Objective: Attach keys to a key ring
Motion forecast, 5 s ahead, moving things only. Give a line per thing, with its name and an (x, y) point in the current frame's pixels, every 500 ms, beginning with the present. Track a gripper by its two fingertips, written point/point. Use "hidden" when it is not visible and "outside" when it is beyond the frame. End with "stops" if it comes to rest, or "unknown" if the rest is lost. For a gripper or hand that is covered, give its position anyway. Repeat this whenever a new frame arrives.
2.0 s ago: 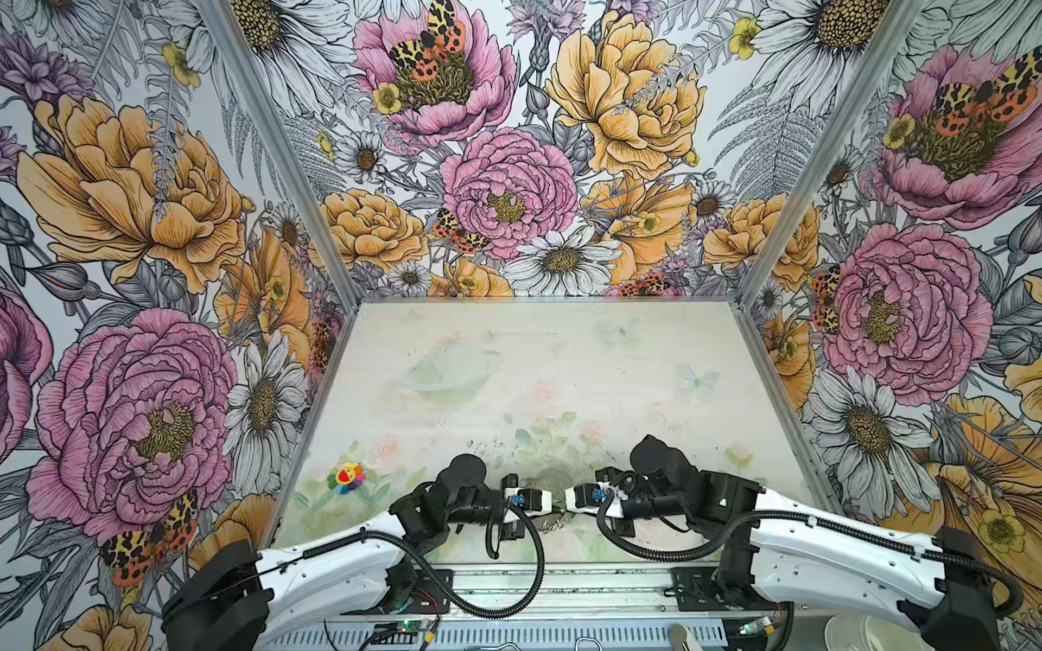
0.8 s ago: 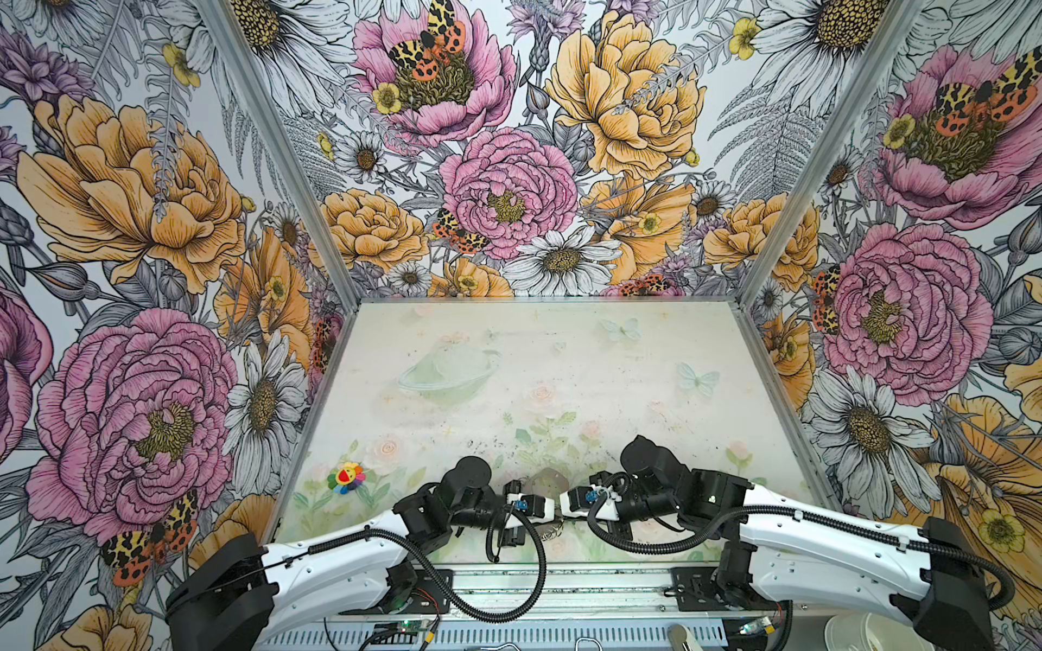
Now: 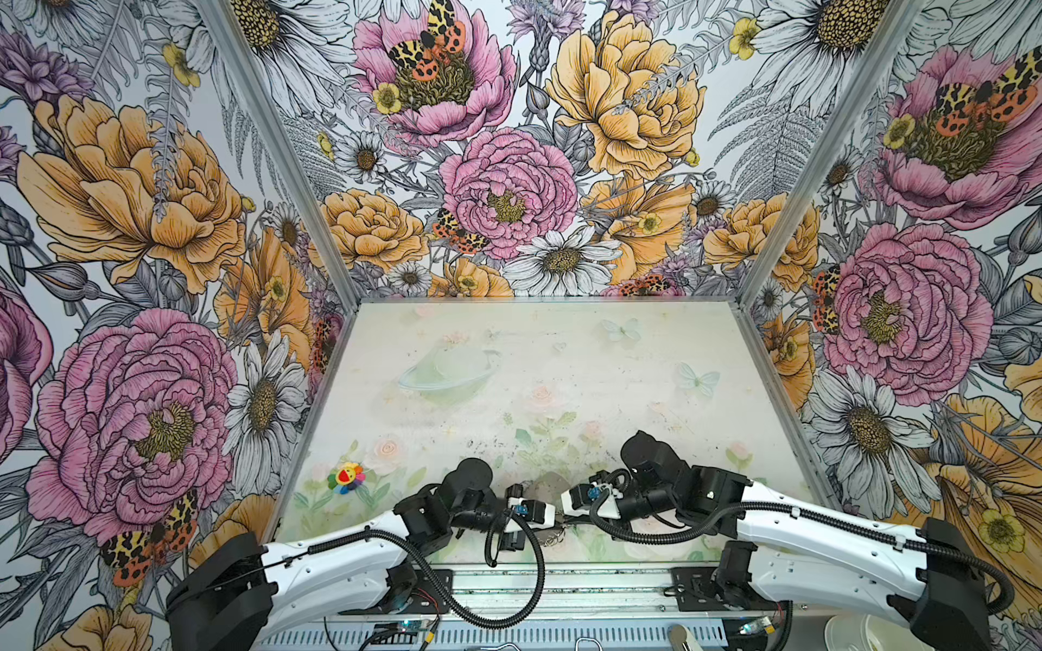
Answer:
robot's left gripper: (561, 527)/(561, 527) (558, 524)/(558, 524) (560, 523)/(560, 523) (560, 505)/(560, 505) (555, 491)/(555, 491) (556, 493)/(556, 493) (557, 499)/(557, 499) (552, 491)/(552, 491) stops
robot's right gripper: (565, 520)/(565, 518) (558, 516)/(558, 515) (556, 513)/(555, 506) (568, 475)/(570, 464) (573, 485)/(574, 470) (569, 490)/(570, 477) (562, 484)/(563, 470) (561, 475)/(563, 459) (564, 482)/(565, 469) (563, 491)/(563, 482) (559, 491)/(559, 482)

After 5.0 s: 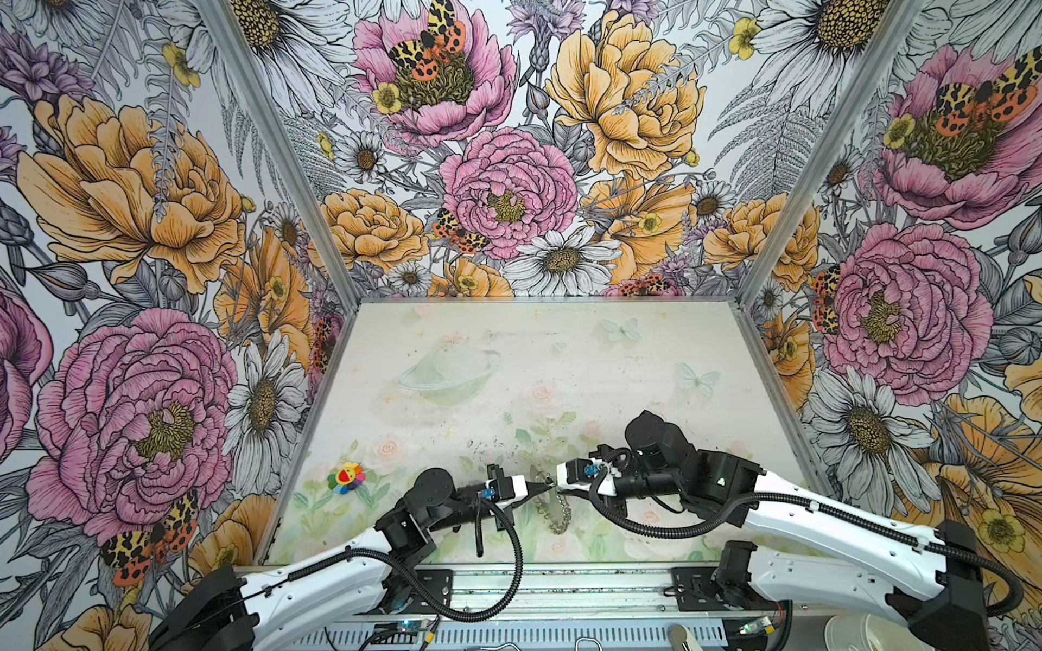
metal key ring holder: (554, 505) (555, 506) (557, 509) (557, 511) (561, 508) (567, 515) (566, 520) (569, 516) (569, 509) (564, 487) (562, 466)
green-headed key: (554, 483) hidden hidden hidden hidden hidden hidden hidden (560, 467) (559, 450) (553, 443)
robot's left gripper: (550, 485)/(550, 485) (551, 488)/(551, 488) (553, 492)/(553, 492) (553, 492)/(553, 492) (547, 478)/(550, 492) (550, 467)/(555, 491) (561, 479)/(562, 508) (563, 490)/(563, 500) (561, 490)/(561, 490) (560, 464)/(560, 464) (552, 456)/(558, 476)
robot's right gripper: (559, 491)/(559, 483) (557, 491)/(557, 483) (556, 493)/(555, 486) (554, 493)/(554, 492) (561, 485)/(561, 485) (565, 492)/(565, 491) (568, 501)/(568, 501) (569, 496)/(569, 495) (572, 488)/(572, 488) (568, 458)/(568, 457) (562, 440)/(562, 439)

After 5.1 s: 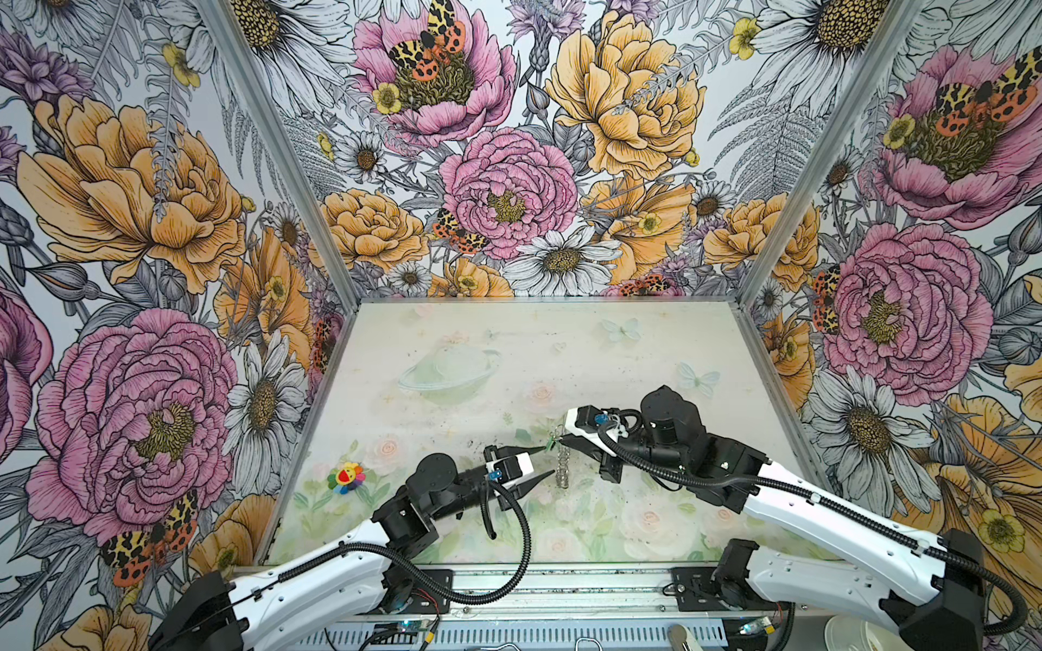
metal key ring holder: (562, 464) (563, 503) (559, 500) (557, 494) stops
green-headed key: (552, 443) (554, 467) (554, 473) (554, 472) (554, 472) (553, 472) (552, 470) (553, 452) (552, 451) (553, 454) (555, 461)
robot's left gripper: (546, 450)/(553, 470) (548, 455)/(553, 472) (551, 462)/(554, 473) (553, 467)/(553, 467) (556, 467)/(556, 468) (556, 469)/(556, 469) (557, 470)/(557, 470) (556, 457)/(557, 463) (554, 457)/(556, 462) (554, 462)/(554, 463) (555, 467)/(555, 467)
robot's right gripper: (561, 440)/(561, 439) (558, 466)/(558, 465) (557, 471)/(557, 471) (555, 466)/(555, 465) (565, 467)/(565, 458) (561, 472)/(561, 466) (560, 469)/(560, 469) (560, 457)/(560, 457) (556, 458)/(556, 458) (560, 462)/(561, 454) (562, 472)/(562, 464)

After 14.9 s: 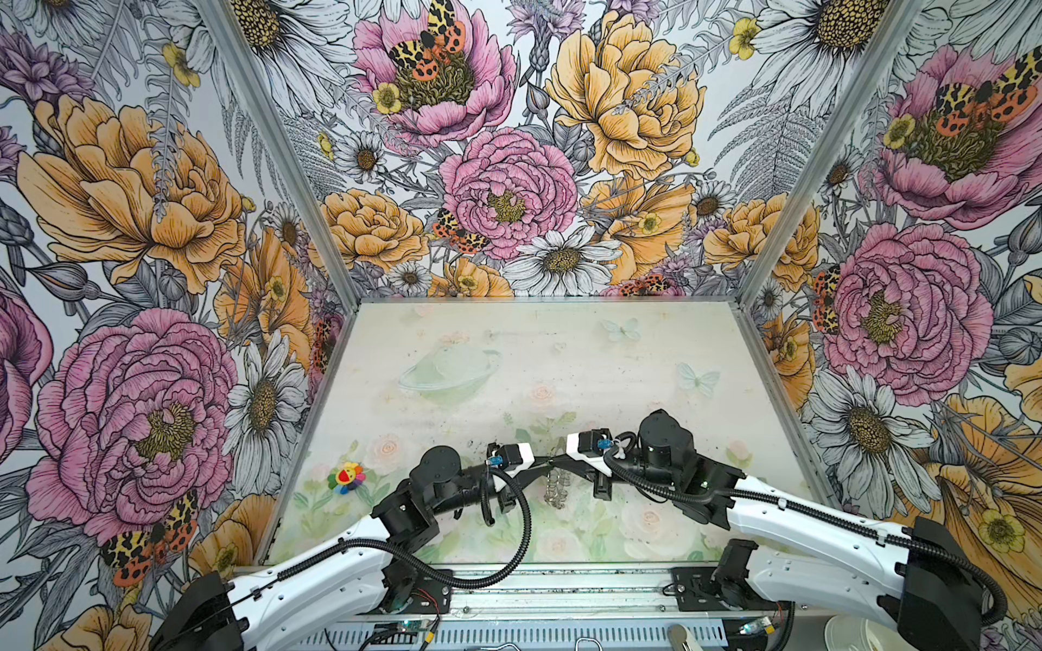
metal key ring holder: (557, 485) (550, 489) (557, 489) (556, 490) (564, 486) (582, 453) (581, 466) (570, 477) (567, 477) (567, 484) (563, 487)
green-headed key: (545, 461) (548, 469) (549, 480) (556, 477) (567, 483) hidden hidden hidden hidden hidden hidden
robot's left gripper: (551, 460)/(553, 465) (553, 468)/(553, 468) (554, 472)/(554, 472) (554, 468)/(554, 468) (554, 466)/(554, 466) (577, 439)/(577, 439) (567, 487)/(567, 487) (561, 489)/(561, 489) stops
robot's right gripper: (549, 463)/(549, 462) (562, 465)/(564, 451) (566, 481)/(573, 446) (559, 494)/(569, 445) (567, 491)/(578, 441) (598, 429)/(636, 403) (595, 439)/(631, 414) (577, 469)/(591, 442) (571, 474)/(586, 444) (554, 468)/(567, 440) (547, 443)/(561, 423)

